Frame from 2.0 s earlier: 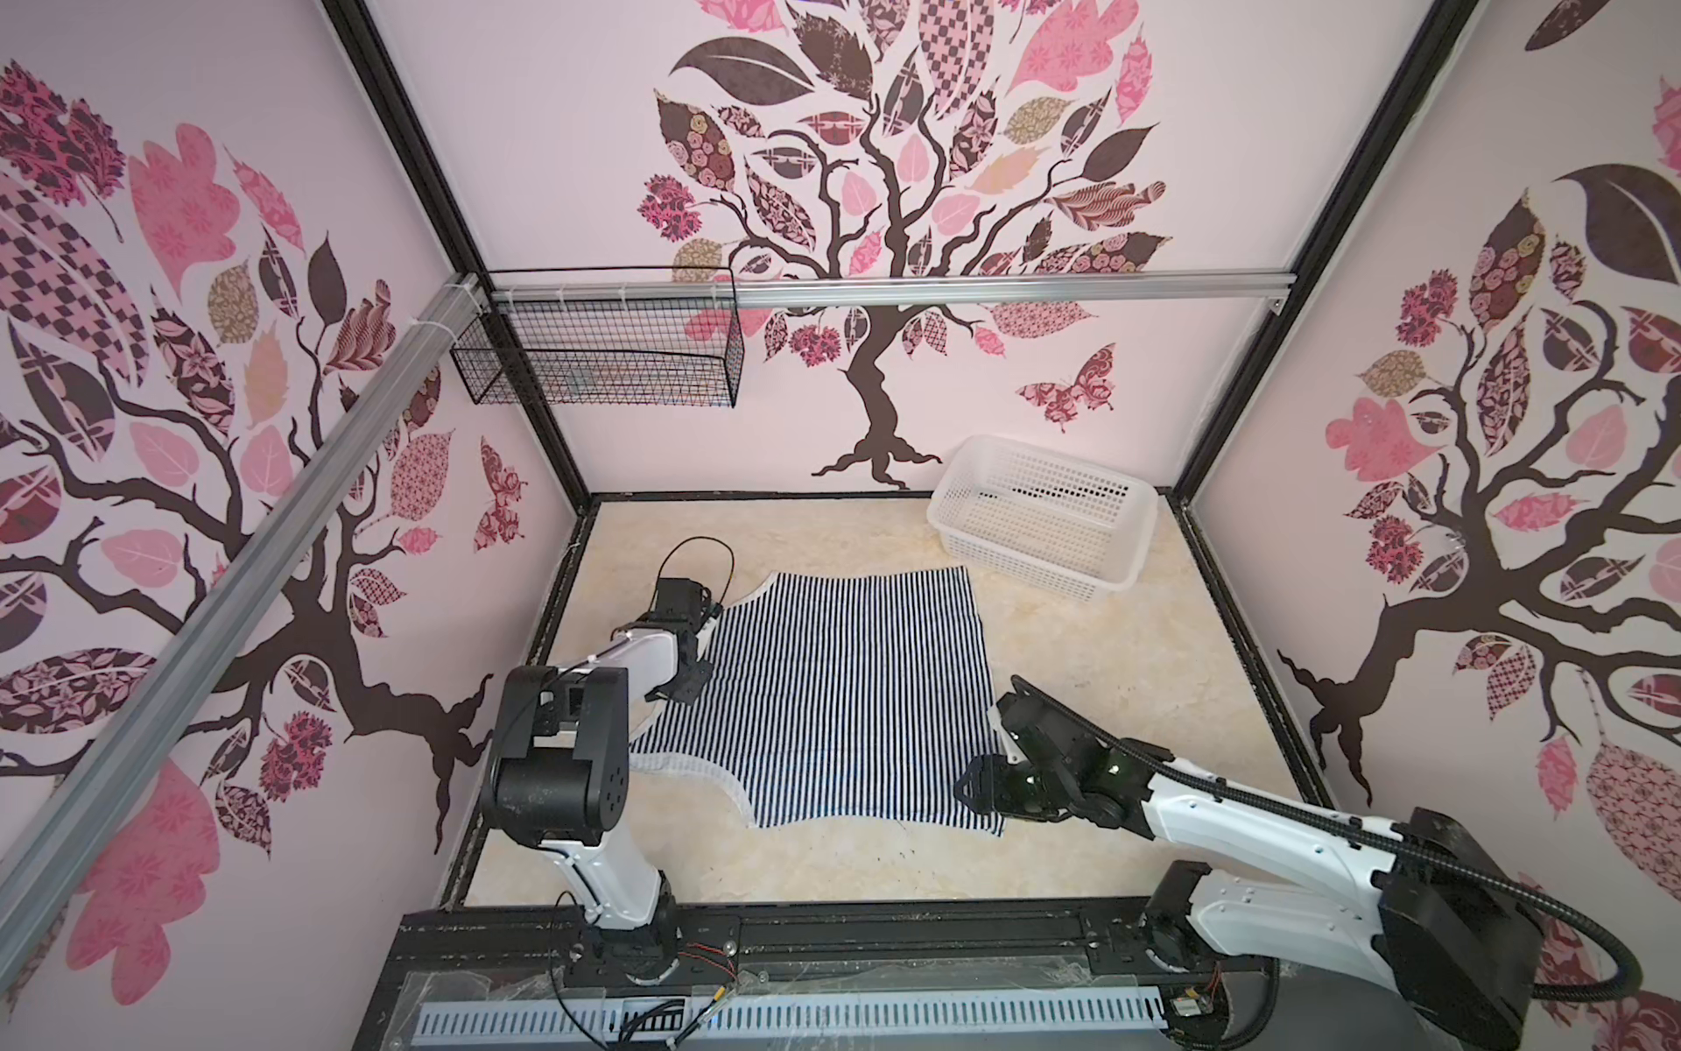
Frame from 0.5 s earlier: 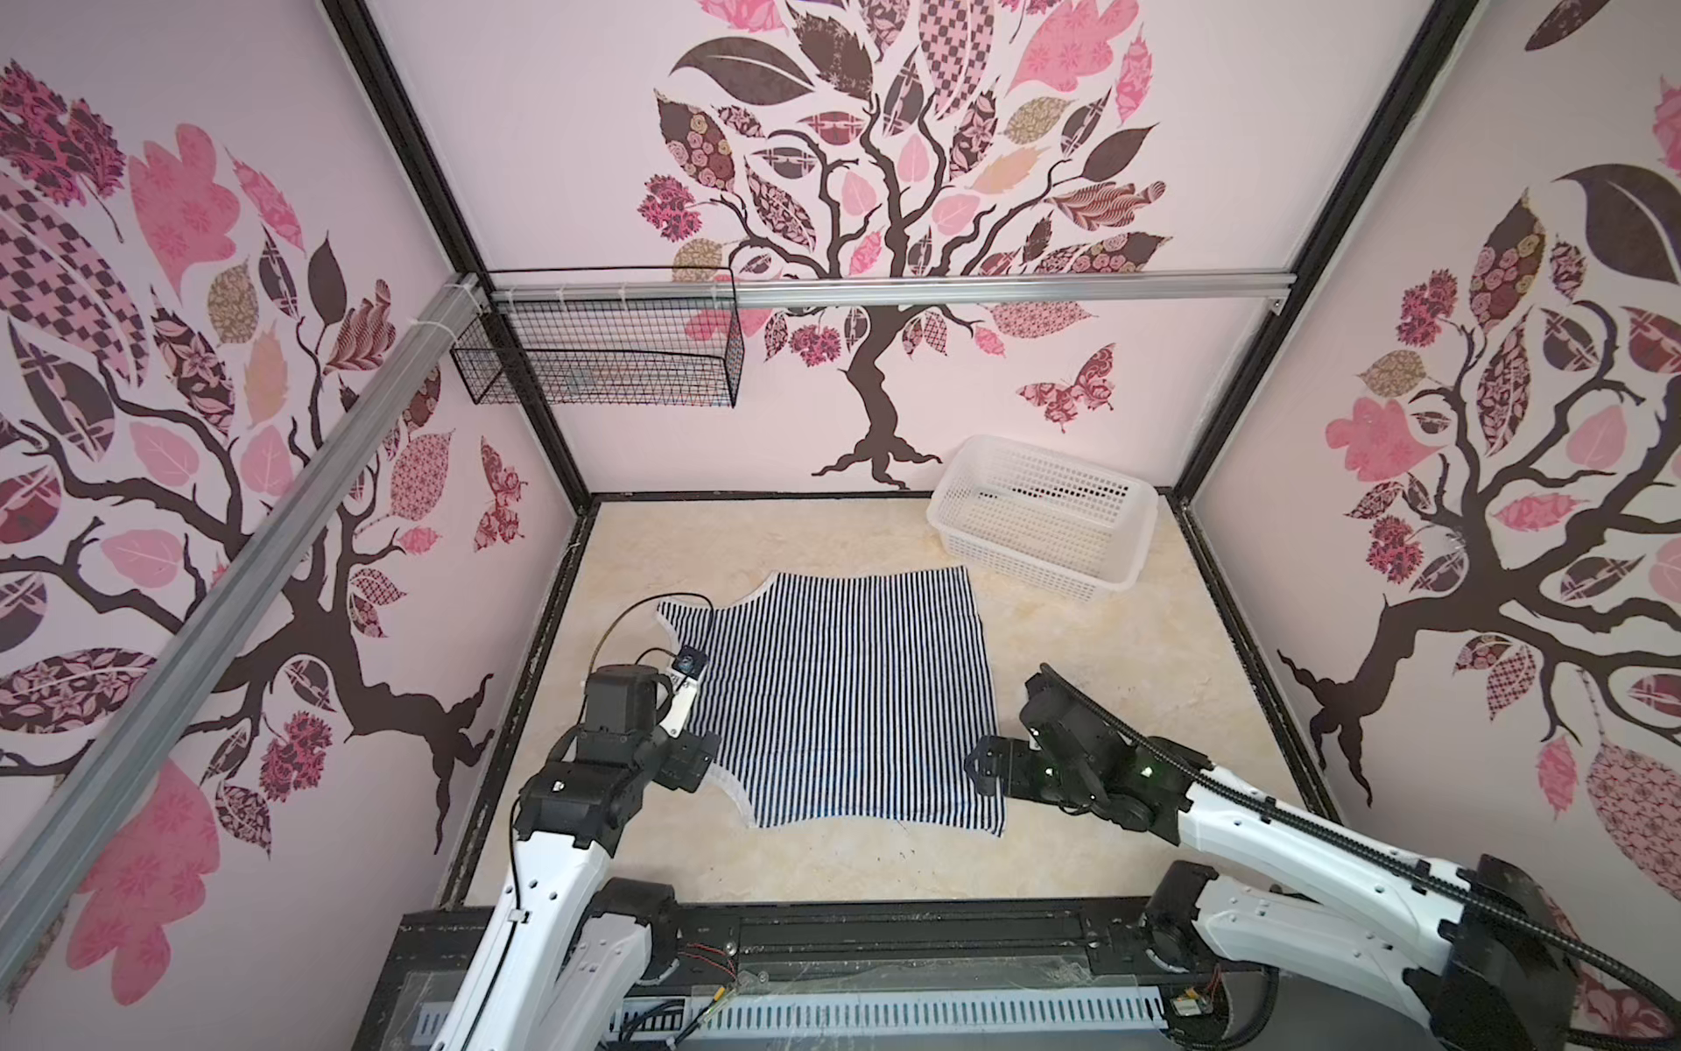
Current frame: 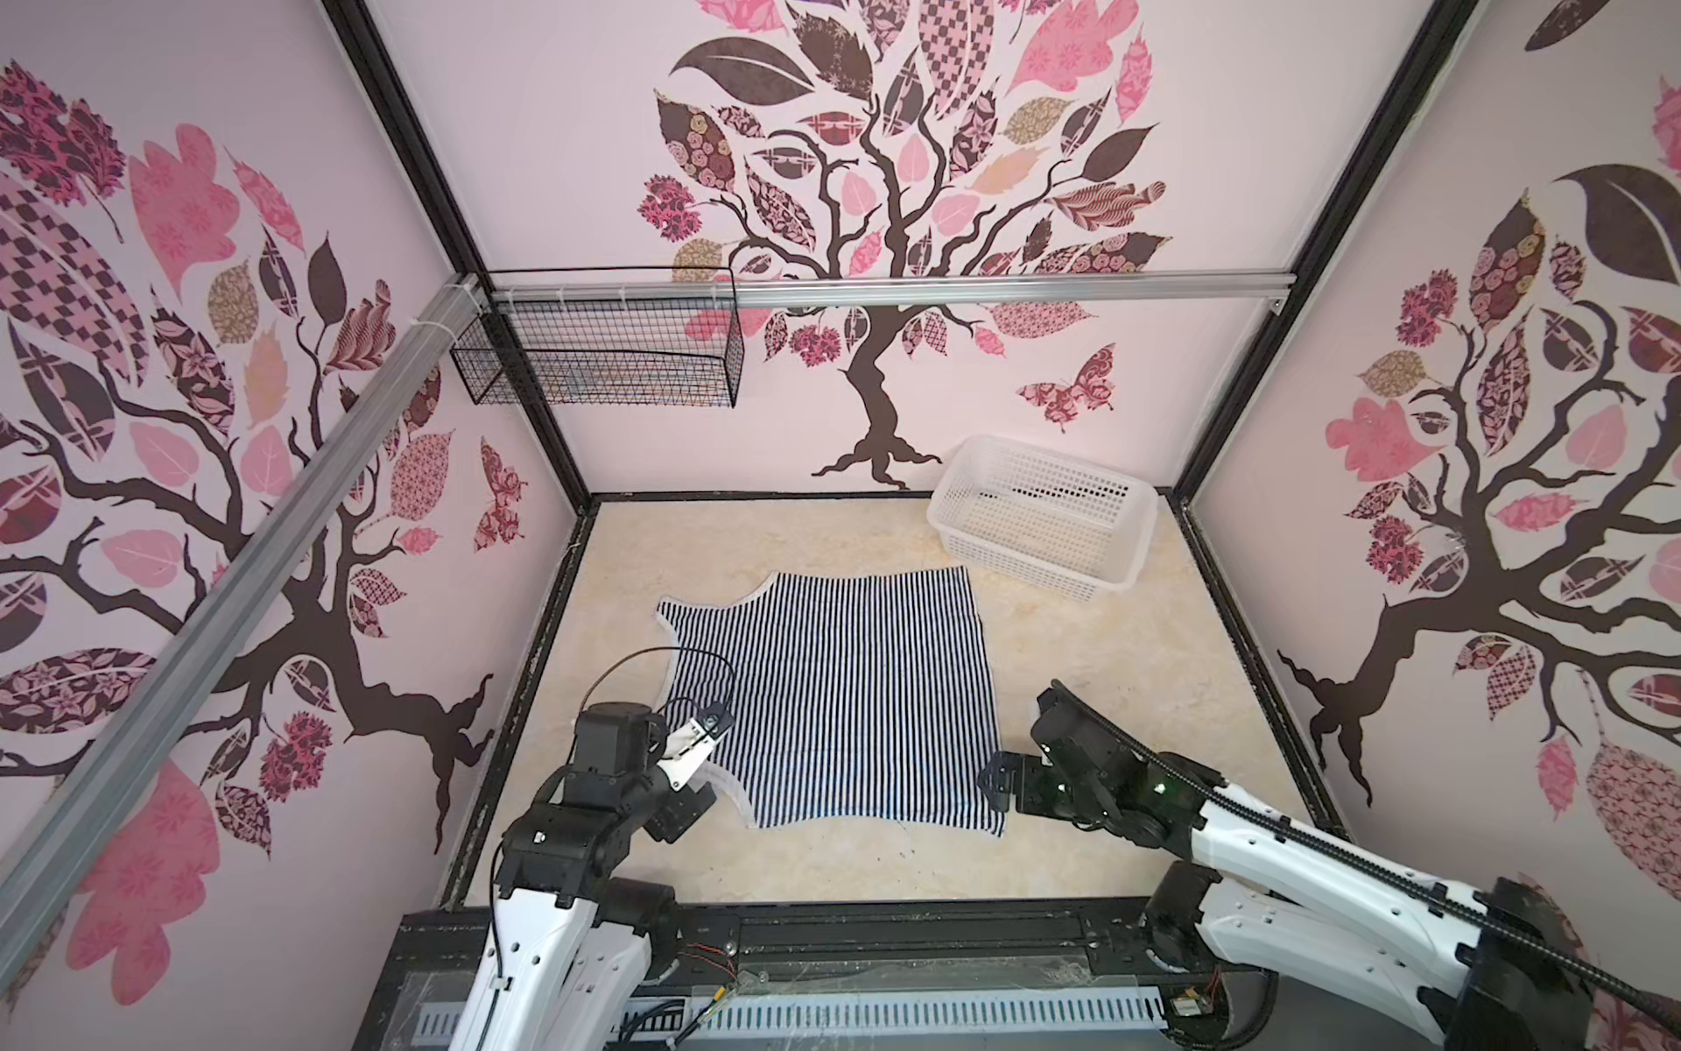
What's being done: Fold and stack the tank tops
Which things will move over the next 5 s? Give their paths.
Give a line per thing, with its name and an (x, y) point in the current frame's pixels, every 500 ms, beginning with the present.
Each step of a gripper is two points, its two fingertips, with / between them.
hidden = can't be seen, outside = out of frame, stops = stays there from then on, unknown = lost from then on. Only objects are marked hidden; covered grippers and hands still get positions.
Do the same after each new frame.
robot's left gripper: (662, 739)/(703, 786) (702, 760)/(726, 811) (741, 781)/(749, 837) (747, 775)/(757, 828) (751, 779)/(761, 832) (748, 787)/(755, 837) (750, 795)/(754, 828) (748, 807)/(751, 828) stops
robot's right gripper: (979, 781)/(1037, 790) (984, 794)/(1038, 803) (978, 813)/(1026, 817) (975, 813)/(1013, 815) (974, 821)/(1009, 822) (976, 821)/(1006, 822) (977, 821)/(1004, 822) (975, 817)/(1000, 818) (964, 832)/(1002, 830) (977, 830)/(1008, 830) (982, 832)/(1008, 832)

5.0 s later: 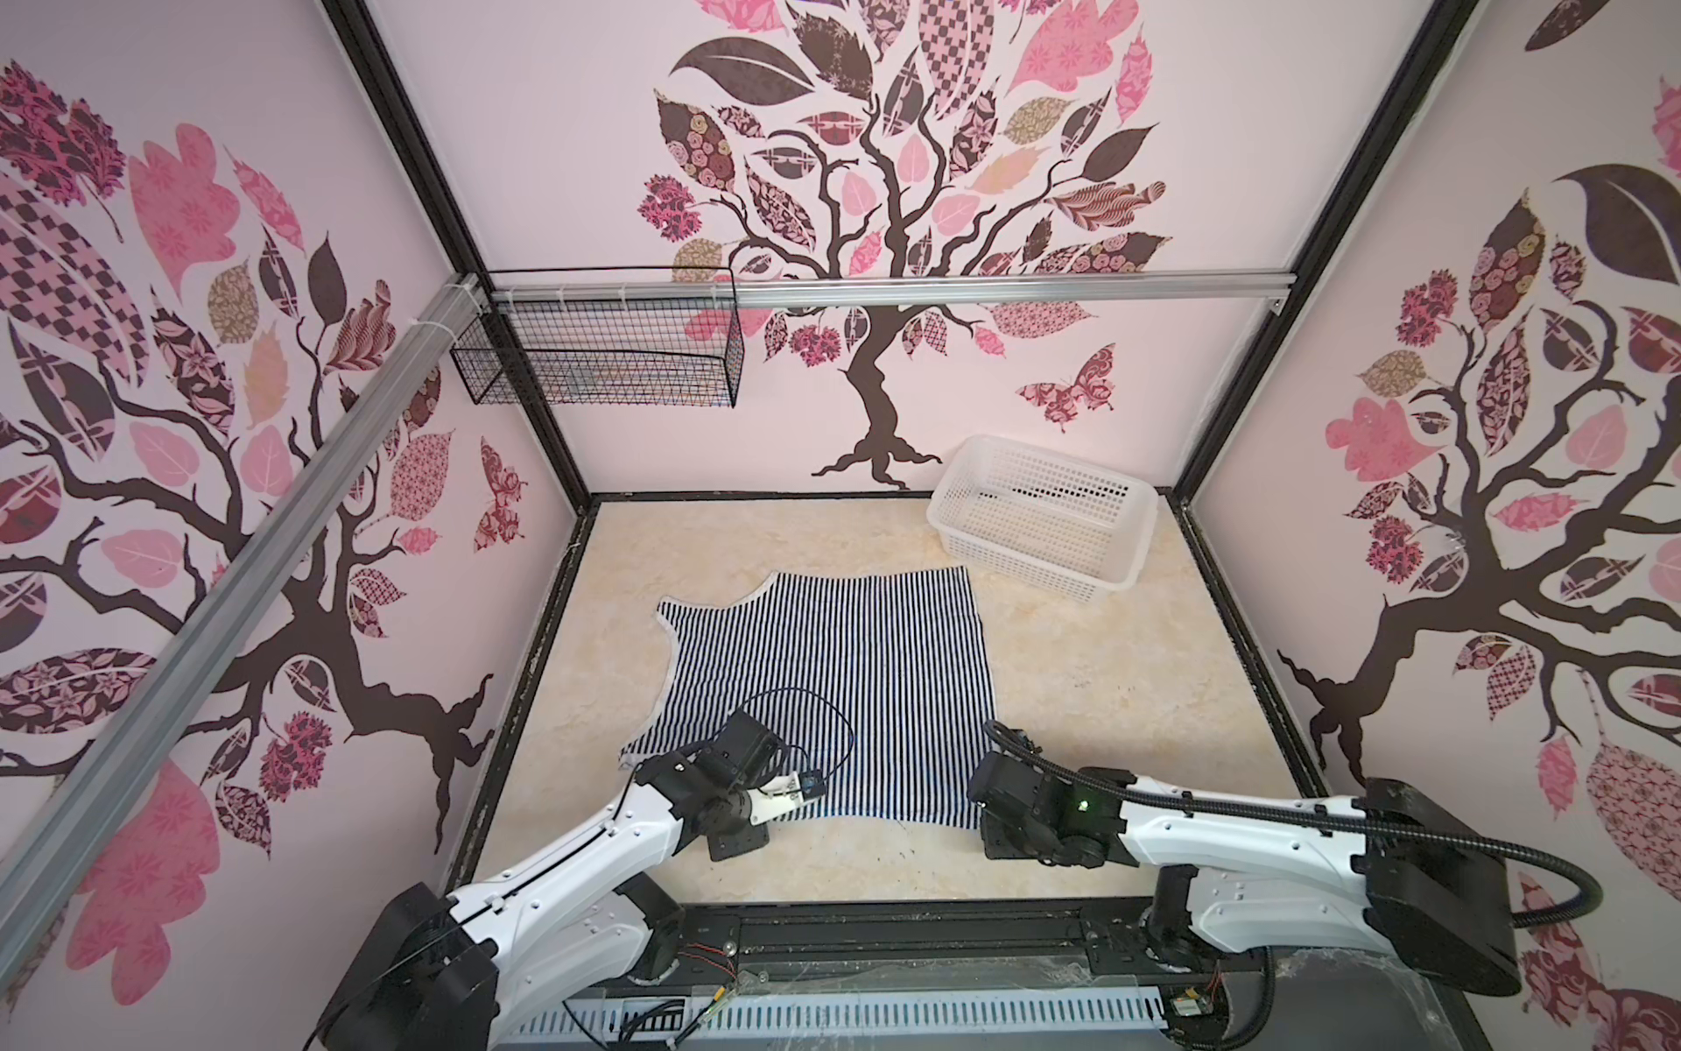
robot's left gripper: (750, 814)/(751, 817) (749, 816)/(750, 819) (748, 814)/(749, 817) (743, 808)/(744, 811) (748, 789)/(749, 792) (761, 742)/(762, 744) (761, 705)/(762, 708) (757, 689)/(758, 691) stops
robot's right gripper: (982, 832)/(1008, 832) (987, 830)/(1003, 829) (995, 839)/(996, 839) (998, 838)/(999, 838) (994, 796)/(995, 796) (1007, 773)/(1008, 773) (1003, 729)/(1004, 729) (993, 704)/(994, 704) (988, 691)/(988, 691) stops

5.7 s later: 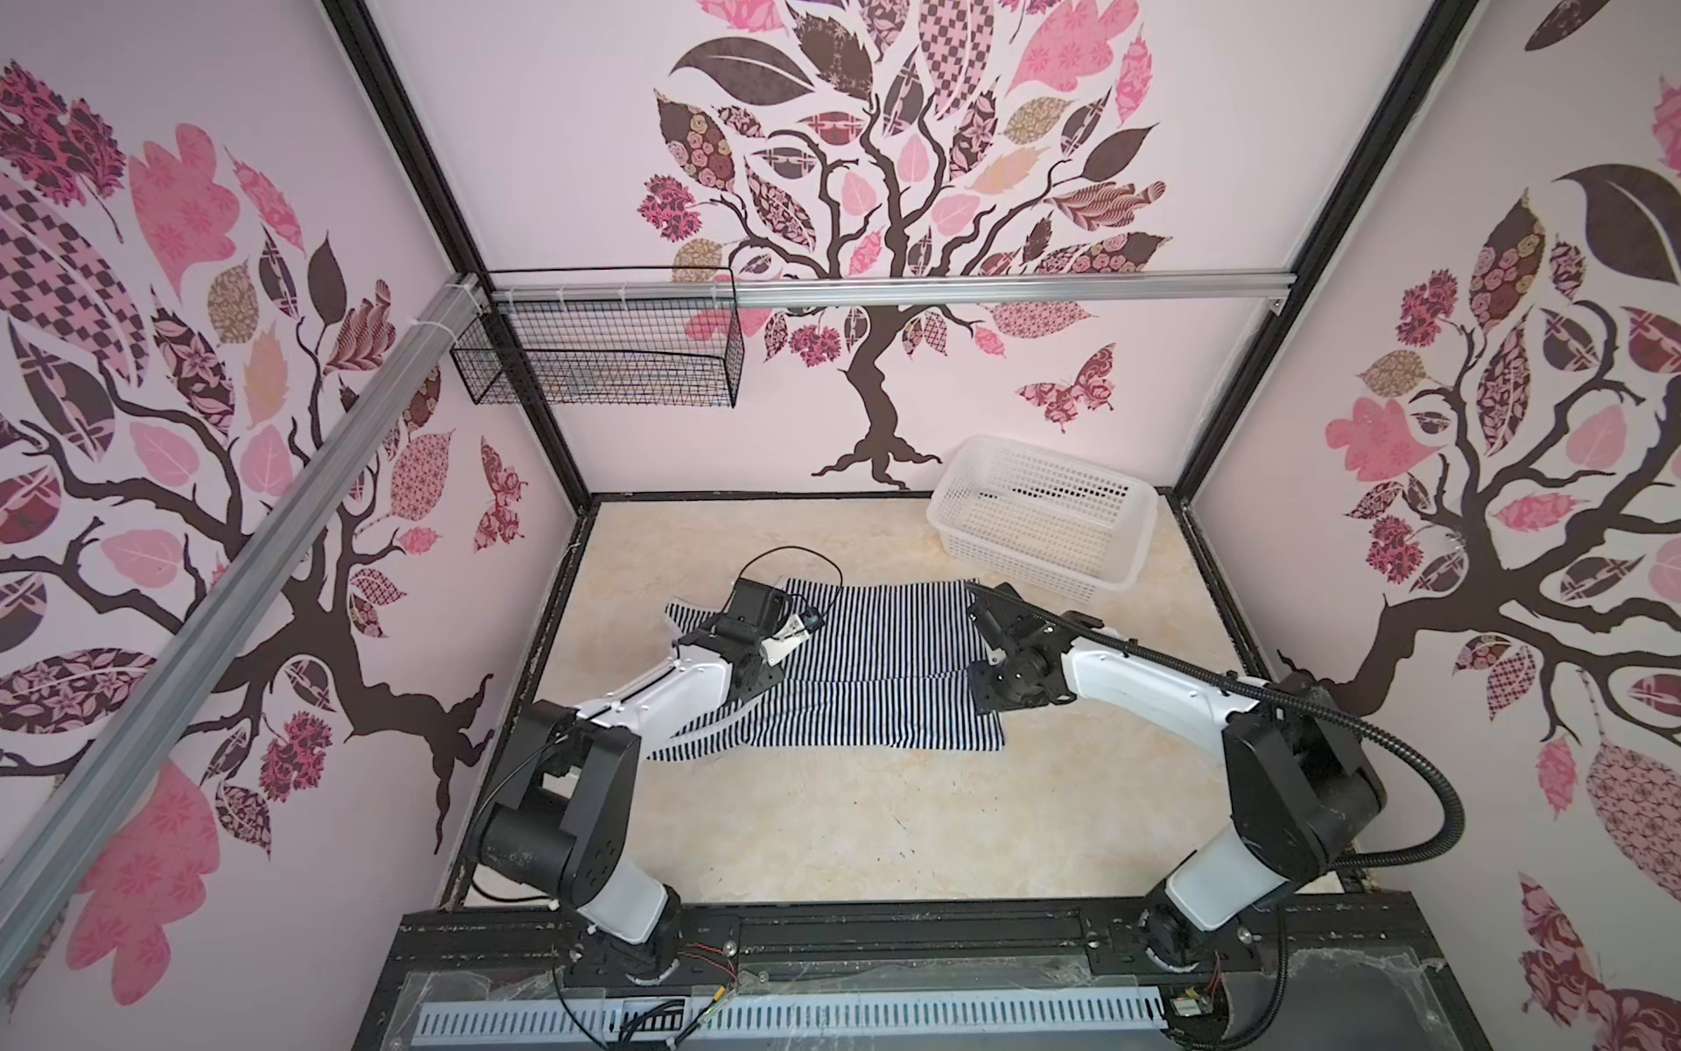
navy and white striped tank top: (833, 670) (833, 670) (833, 670) (833, 670) (833, 670) (833, 670) (833, 670) (837, 675) (842, 698) (846, 715) (846, 715)
robot's left gripper: (743, 639)/(759, 667) (653, 675)/(683, 699) (642, 716)/(676, 737) (651, 730)/(670, 742) (655, 727)/(658, 728) (656, 726)/(658, 727) (655, 726)/(657, 728) (652, 729)/(653, 730) (652, 743)/(654, 744) (654, 781)/(657, 783) (638, 725)/(659, 746)
robot's right gripper: (975, 697)/(1010, 693) (986, 718)/(1022, 716) (987, 744)/(1024, 745) (987, 743)/(1022, 744) (988, 743)/(1021, 744) (980, 743)/(1013, 744) (981, 748)/(998, 749) (996, 750)/(997, 750) (1007, 786)/(1009, 786) (1008, 820)/(1034, 824) (1007, 788)/(1033, 793)

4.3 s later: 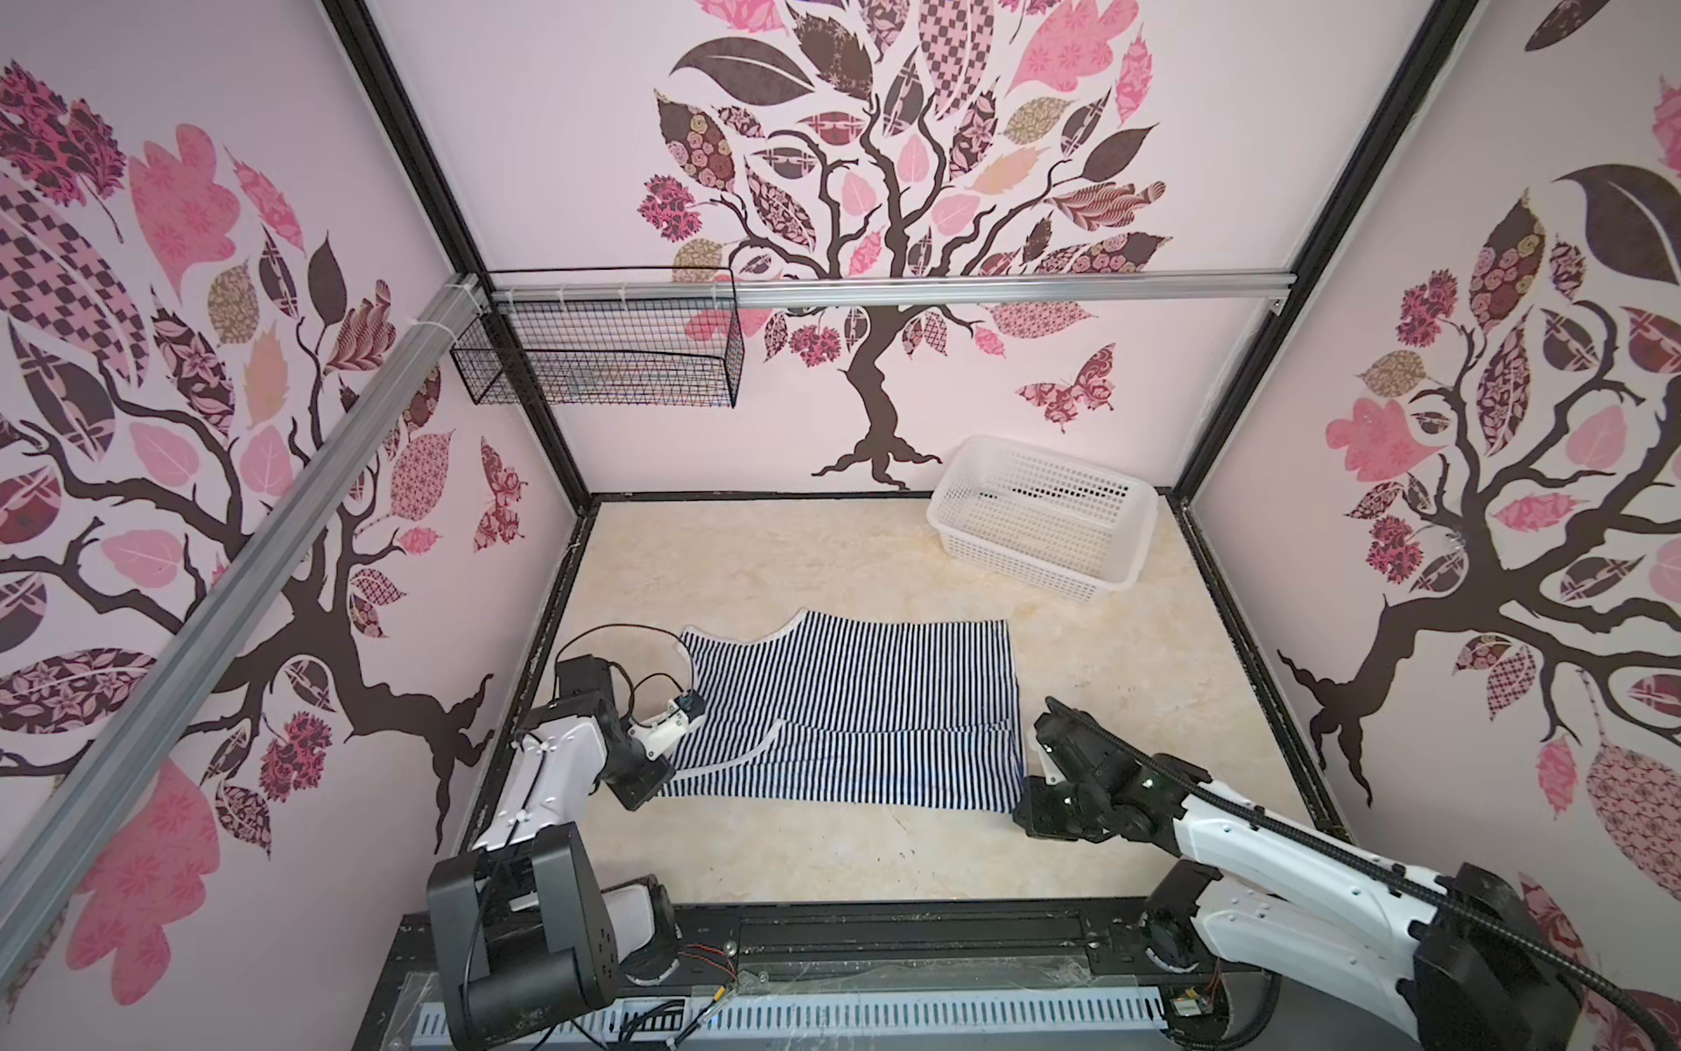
robot's left gripper: (656, 776)/(658, 777) (638, 755)/(657, 777) (693, 732)/(709, 754) (697, 755)/(711, 775) (693, 757)/(708, 778) (737, 697)/(754, 718) (760, 699)/(777, 715) (768, 712)/(780, 724) stops
robot's right gripper: (1013, 818)/(1021, 819) (1011, 810)/(1044, 816) (993, 758)/(1000, 759) (991, 737)/(1006, 740) (977, 736)/(1007, 742) (967, 748)/(1000, 753) (983, 773)/(1015, 778) (984, 774)/(1014, 779) (986, 775)/(1013, 780) (988, 788)/(1015, 792) (983, 796)/(1009, 799)

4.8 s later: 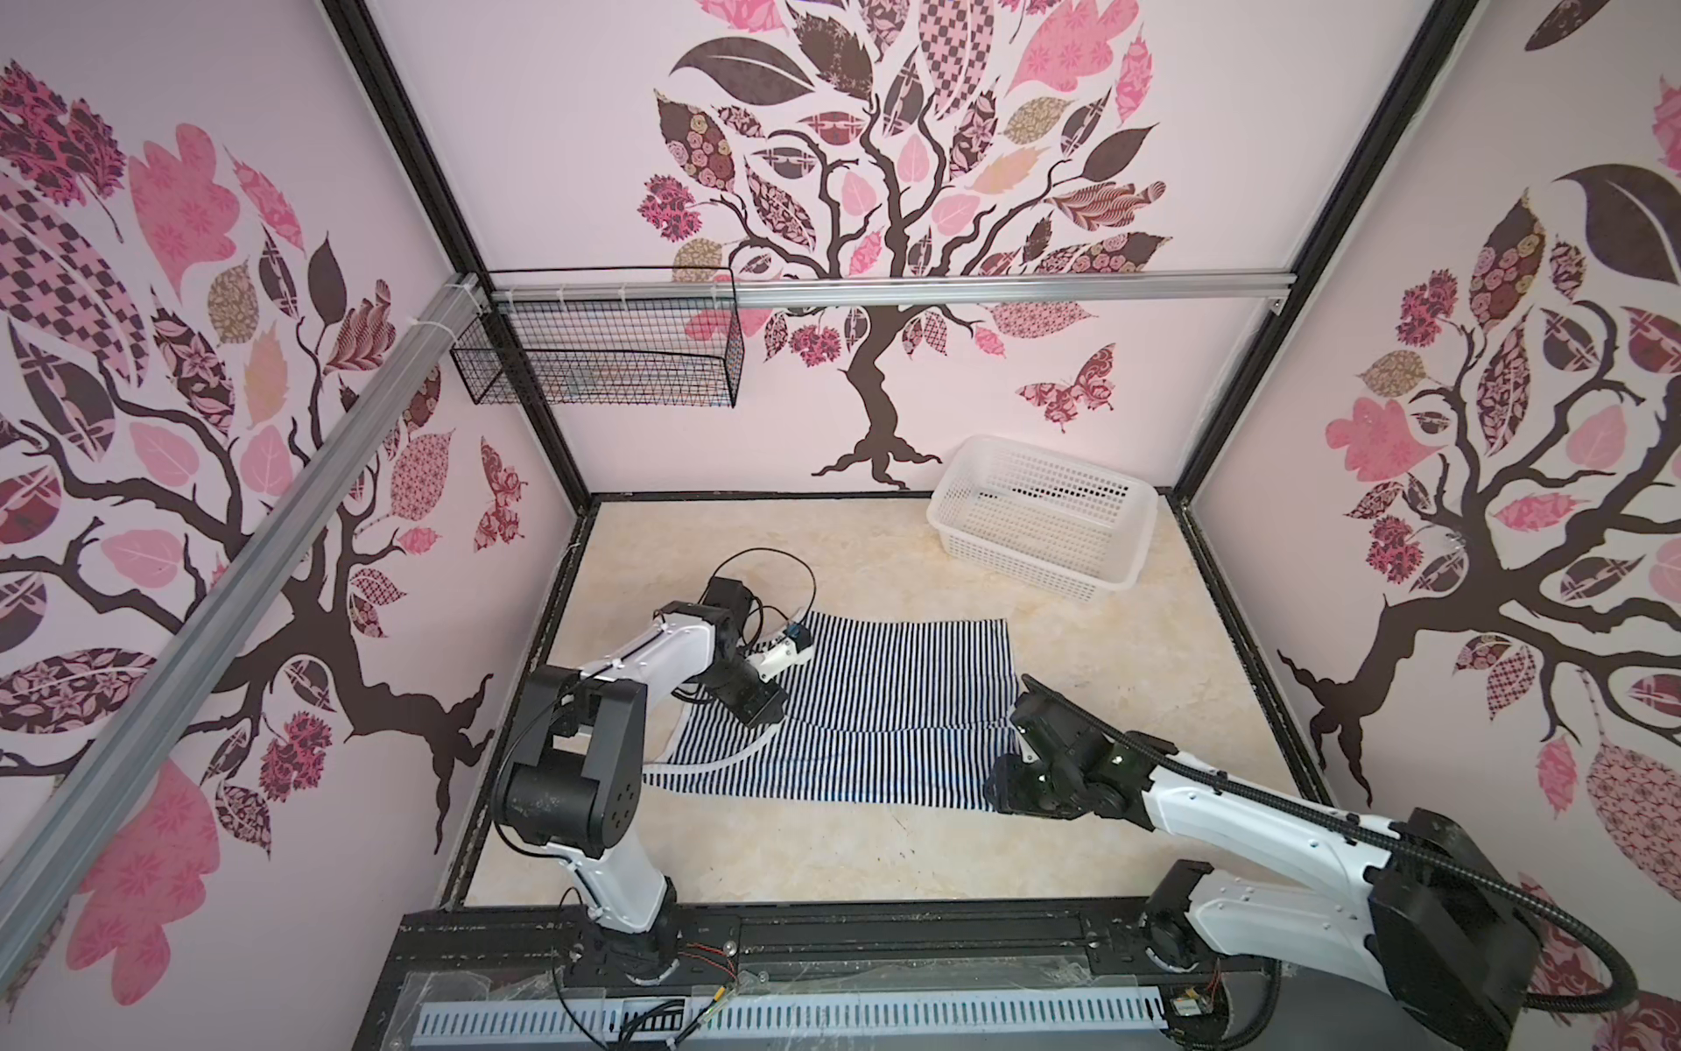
navy and white striped tank top: (846, 715) (846, 715) (846, 715) (846, 715) (846, 715) (839, 732) (833, 749) stops
robot's left gripper: (777, 718)/(778, 719) (774, 715)/(776, 716) (752, 700)/(765, 711) (749, 737)/(757, 747) (742, 758)/(748, 767) (737, 765)/(742, 774) (715, 808)/(719, 818) (711, 792)/(717, 807) (738, 676)/(754, 694) (769, 637)/(786, 647) (777, 641)/(798, 649)
robot's right gripper: (983, 793)/(1008, 797) (985, 800)/(1010, 803) (977, 778)/(1009, 783) (971, 774)/(995, 777) (970, 783)/(993, 786) (958, 798)/(981, 800) (984, 825)/(1006, 829) (979, 809)/(1015, 815) (972, 756)/(1012, 759) (997, 704)/(1036, 714) (989, 652)/(1018, 660)

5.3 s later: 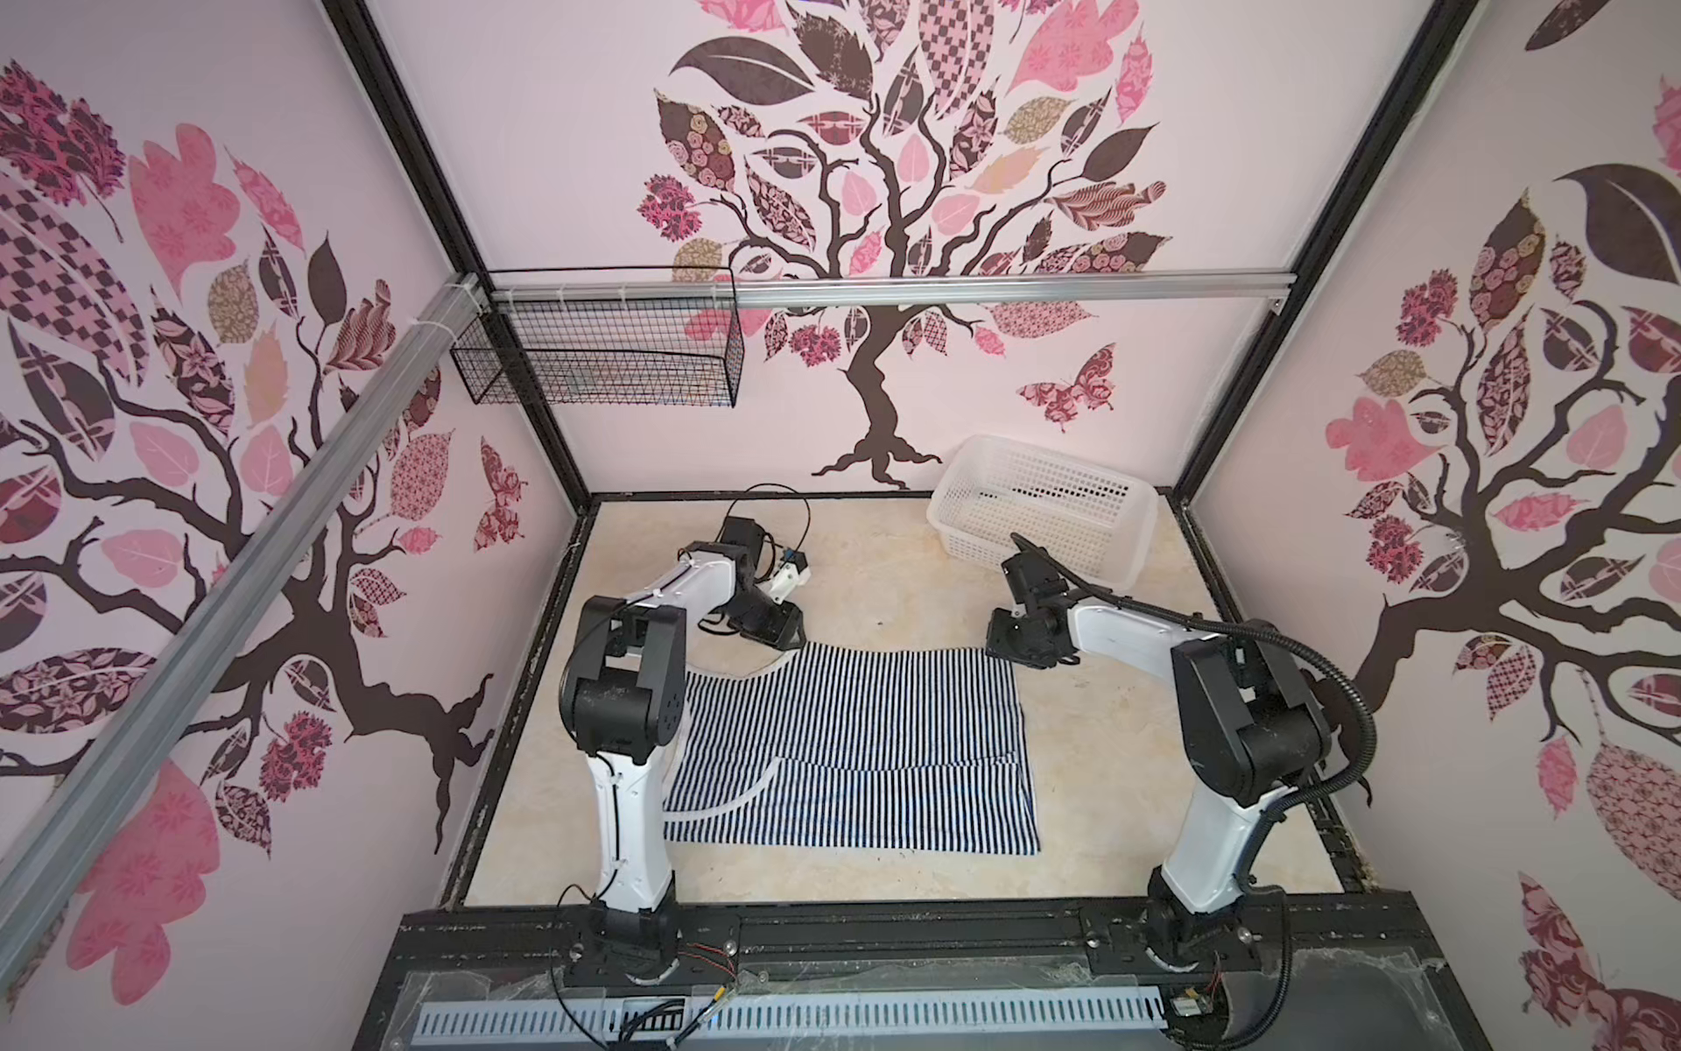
robot's left gripper: (780, 636)/(801, 643) (789, 638)/(806, 644) (796, 640)/(801, 642) (798, 639)/(800, 639) (791, 645)/(793, 646) (785, 663)/(787, 664) (785, 686)/(786, 687) (785, 710)/(787, 711) (782, 724)/(783, 725) (783, 733)/(784, 734) (772, 738)/(783, 745)
robot's right gripper: (989, 644)/(1014, 651) (985, 640)/(1007, 646) (990, 641)/(998, 643) (1000, 643)/(1003, 643) (1011, 655)/(1013, 656) (1019, 670)/(1022, 671) (1025, 698)/(1028, 699) (1026, 720)/(1029, 722) (1022, 739)/(1026, 740) stops

